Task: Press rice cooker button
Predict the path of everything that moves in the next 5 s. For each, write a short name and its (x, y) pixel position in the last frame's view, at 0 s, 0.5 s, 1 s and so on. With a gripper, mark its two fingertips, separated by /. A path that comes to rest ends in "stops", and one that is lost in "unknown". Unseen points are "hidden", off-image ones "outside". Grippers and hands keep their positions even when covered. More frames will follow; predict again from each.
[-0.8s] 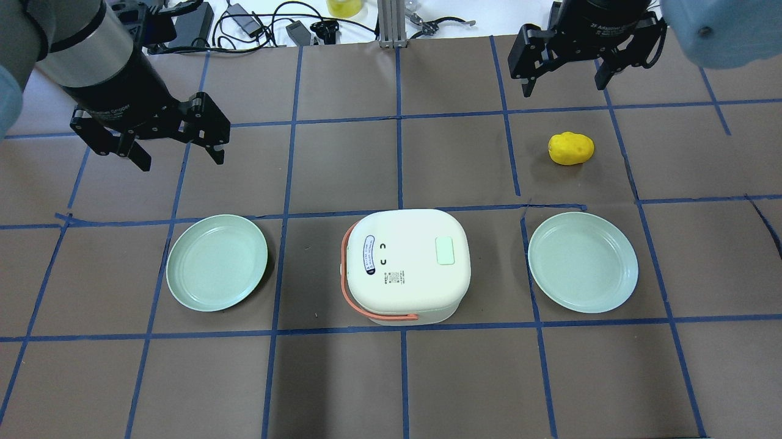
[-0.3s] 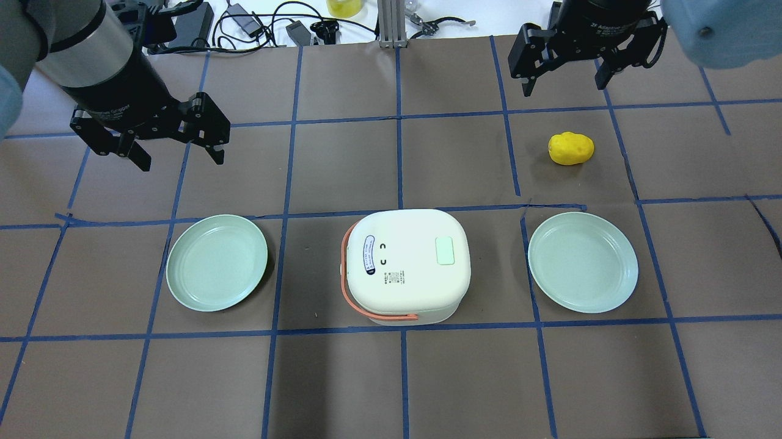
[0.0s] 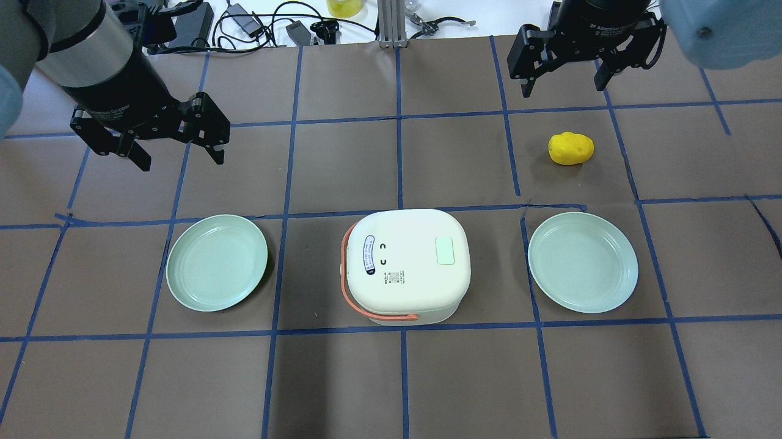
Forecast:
white rice cooker lid: (408, 261) (408, 261) (408, 261) (408, 261) (408, 261) (408, 261) (408, 261) (408, 261) (407, 258) (381, 244) (366, 239)
robot's right gripper: (528, 91)/(596, 85) (529, 95)/(591, 90) (533, 121)/(555, 120) (496, 183)/(496, 183) (459, 230)/(459, 230) (450, 242)/(450, 242) (451, 248)/(451, 248) (451, 249)/(451, 249) (448, 235)/(457, 234) (459, 174)/(511, 172) (510, 115)/(578, 112)

